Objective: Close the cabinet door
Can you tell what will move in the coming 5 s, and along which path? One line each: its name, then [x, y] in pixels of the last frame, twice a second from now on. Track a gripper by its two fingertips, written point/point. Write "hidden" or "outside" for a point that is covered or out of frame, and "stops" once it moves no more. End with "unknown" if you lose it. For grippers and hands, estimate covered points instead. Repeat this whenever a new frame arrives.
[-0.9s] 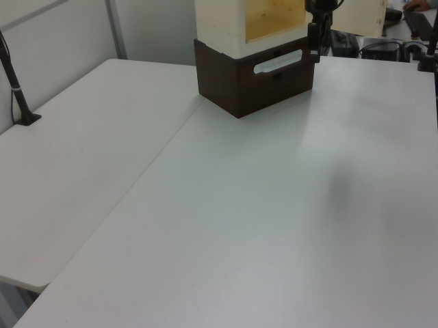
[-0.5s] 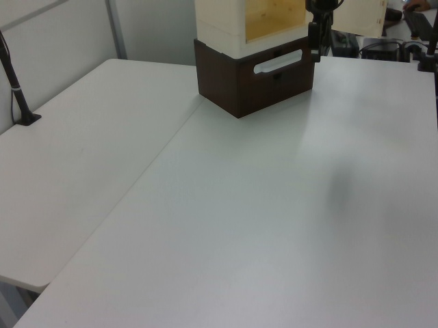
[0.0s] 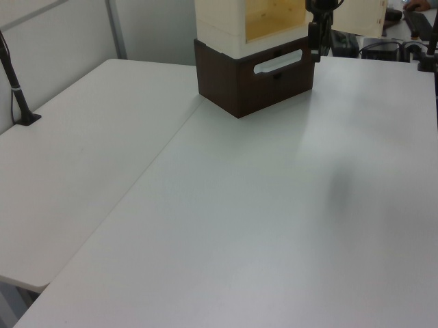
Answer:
cream cabinet door with brown handle: [347, 12] [347, 12] [347, 12] [347, 12] [347, 12] [347, 12] [347, 12] [347, 12] [328, 16] [297, 18] [282, 17]
gripper: [326, 45]/[317, 60] [324, 49]/[319, 61] [322, 57]/[321, 57] [325, 39]/[324, 39] outside outside outside outside outside outside outside

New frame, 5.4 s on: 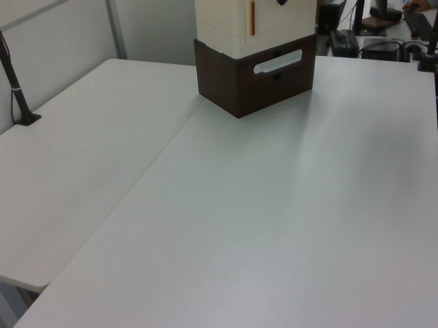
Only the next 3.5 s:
gripper: [281, 1]/[280, 1] outside [280, 0]/[279, 0] [278, 46]/[278, 46] [301, 60]/[301, 60] [322, 56]/[321, 58] [326, 53]/[319, 64] [328, 48]/[319, 62]

